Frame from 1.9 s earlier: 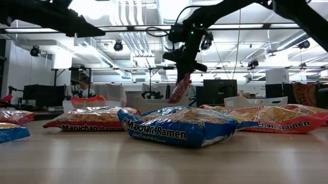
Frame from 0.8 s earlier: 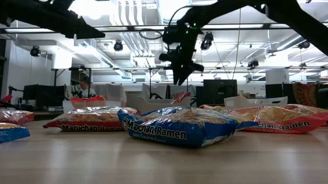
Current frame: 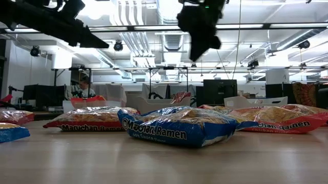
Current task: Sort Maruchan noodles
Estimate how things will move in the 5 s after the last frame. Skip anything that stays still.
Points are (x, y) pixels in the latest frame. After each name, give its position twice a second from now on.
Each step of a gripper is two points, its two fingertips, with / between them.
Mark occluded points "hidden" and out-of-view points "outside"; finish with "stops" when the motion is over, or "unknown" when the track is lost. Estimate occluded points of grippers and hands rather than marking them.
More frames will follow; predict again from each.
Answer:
orange chicken ramen packet: (277, 120) (277, 120) (266, 120) (236, 118) (223, 118) (223, 118) (223, 118) (224, 117) (225, 117) (224, 117) (217, 115)
orange chicken ramen packet: (296, 116) (296, 116) (296, 116) (296, 116) (296, 116) (296, 116) (296, 116) (296, 116) (296, 116) (294, 116) (286, 116)
robot's left gripper: (108, 46)/(108, 46) (108, 47)/(109, 47) (110, 46)/(110, 46) (115, 50)/(115, 50) (129, 53)/(129, 53) (152, 63)/(152, 62) (176, 91)/(177, 90) (186, 108)/(188, 108) (185, 119)/(186, 120) stops
robot's right gripper: (193, 60)/(194, 62) (251, 85)/(251, 87) (266, 112)/(265, 112) (196, 84)/(196, 84) (222, 79)/(222, 79) (239, 88)/(239, 88) (247, 86)/(250, 92) (243, 95)/(254, 107) (232, 94)/(243, 106) (224, 105)/(235, 118) (210, 101)/(217, 120)

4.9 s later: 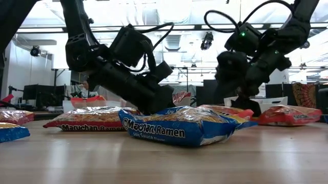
orange chicken ramen packet: (218, 116) (215, 111) (203, 99) (187, 68) (182, 64) (180, 67) (178, 70) (174, 68) (149, 62) (106, 69) (95, 79)
orange chicken ramen packet: (288, 116) (280, 116) (277, 116) stops
robot's left gripper: (185, 122)/(186, 122) (185, 120)/(186, 120) (170, 73)/(171, 73) (147, 26)/(147, 23) (154, 33)/(156, 23) (162, 59)/(166, 51) (165, 60)/(167, 56) (165, 54)/(165, 54) (141, 47)/(141, 47) (98, 57)/(98, 57) (83, 74)/(83, 74)
robot's right gripper: (212, 103)/(220, 121) (206, 106)/(210, 115) (203, 89)/(203, 91) (189, 60)/(189, 61) (181, 62)/(181, 63) (180, 61)/(180, 61) (180, 61)/(180, 61) (180, 53)/(181, 57) (189, 33)/(191, 40) (192, 33)/(194, 39) (191, 37)/(194, 43)

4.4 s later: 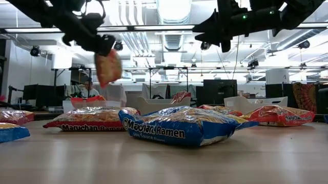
orange chicken ramen packet: (108, 67) (97, 77) (87, 87) (80, 96) (78, 101) (78, 99) stops
robot's left gripper: (105, 54)/(105, 54) (87, 70)/(87, 70) (80, 77)/(80, 77) (79, 87)/(79, 87) (80, 95)/(80, 95) (81, 85)/(83, 87) (105, 78)/(107, 78) (95, 73)/(92, 72) (75, 106)/(73, 106) (75, 107)/(73, 107) (67, 102)/(64, 102)
robot's right gripper: (192, 31)/(194, 37) (191, 37)/(194, 43) (191, 37)/(194, 43) (191, 37)/(194, 43) (191, 37)/(194, 43) (191, 38)/(194, 43) (192, 43)/(195, 48) (194, 59)/(197, 67) (173, 62)/(177, 71) (150, 76)/(159, 87) (130, 84)/(135, 94)

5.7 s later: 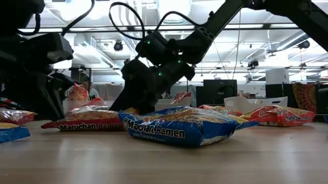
dark red ramen packet: (92, 119) (92, 116) (109, 101) (153, 57) (159, 66) (164, 85) (165, 93) (164, 94) (163, 98) (162, 99) (160, 100)
robot's left gripper: (61, 118)/(58, 118) (63, 116)/(60, 117) (73, 82)/(71, 82) (92, 32)/(91, 32) (91, 10)/(91, 11) (90, 14)/(90, 14) stops
robot's right gripper: (111, 114)/(115, 122) (109, 112)/(110, 116) (118, 90)/(118, 90) (153, 54)/(153, 54) (160, 63)/(160, 63) (167, 83)/(167, 83) (166, 90)/(167, 90) (165, 91)/(165, 91) (164, 95)/(164, 95) (162, 96)/(163, 96) (152, 94)/(156, 94)

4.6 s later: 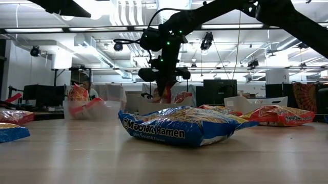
blue soy sauce ramen packet: (183, 126) (183, 126) (183, 126) (183, 126) (183, 126) (182, 125) (181, 125) (181, 125) (181, 125) (179, 123) (170, 119)
robot's left gripper: (90, 15)/(90, 15) (90, 15)/(90, 15) (90, 15)/(90, 15) (91, 16)/(92, 17) (94, 16)/(95, 16) (99, 15)/(100, 15) (107, 21)/(105, 21) (136, 37)/(134, 37) (176, 74)/(175, 74) (178, 105)/(177, 106) (176, 116)/(175, 117)
robot's right gripper: (162, 96)/(163, 96) (147, 92)/(150, 92) (145, 78)/(145, 78) (142, 55)/(142, 55) (192, 85)/(192, 85) (171, 109)/(171, 109) (168, 87)/(168, 87) (188, 41)/(188, 41) (203, 27)/(203, 27) (200, 39)/(200, 39) (193, 38)/(193, 38)

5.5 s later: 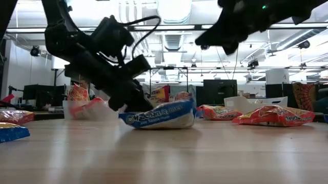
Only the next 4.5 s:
blue soy sauce ramen packet: (160, 116) (159, 118) (159, 118) (159, 118) (159, 118) (158, 116) (158, 115) (156, 98) (167, 60) (228, 59)
robot's left gripper: (159, 115)/(159, 116) (144, 79)/(143, 79) (129, 95)/(128, 95) (135, 112)/(134, 112) (136, 125)/(134, 126) (137, 124)/(136, 125) (138, 123)/(137, 123) (133, 84)/(132, 84) outside outside
robot's right gripper: (195, 43)/(195, 43) (207, 84)/(207, 84) (204, 87)/(212, 96) (185, 102)/(197, 117) (173, 108)/(187, 123) (162, 100)/(173, 114) (161, 112)/(164, 115) (157, 83)/(157, 83) (167, 41)/(167, 41) (225, 47)/(225, 47)

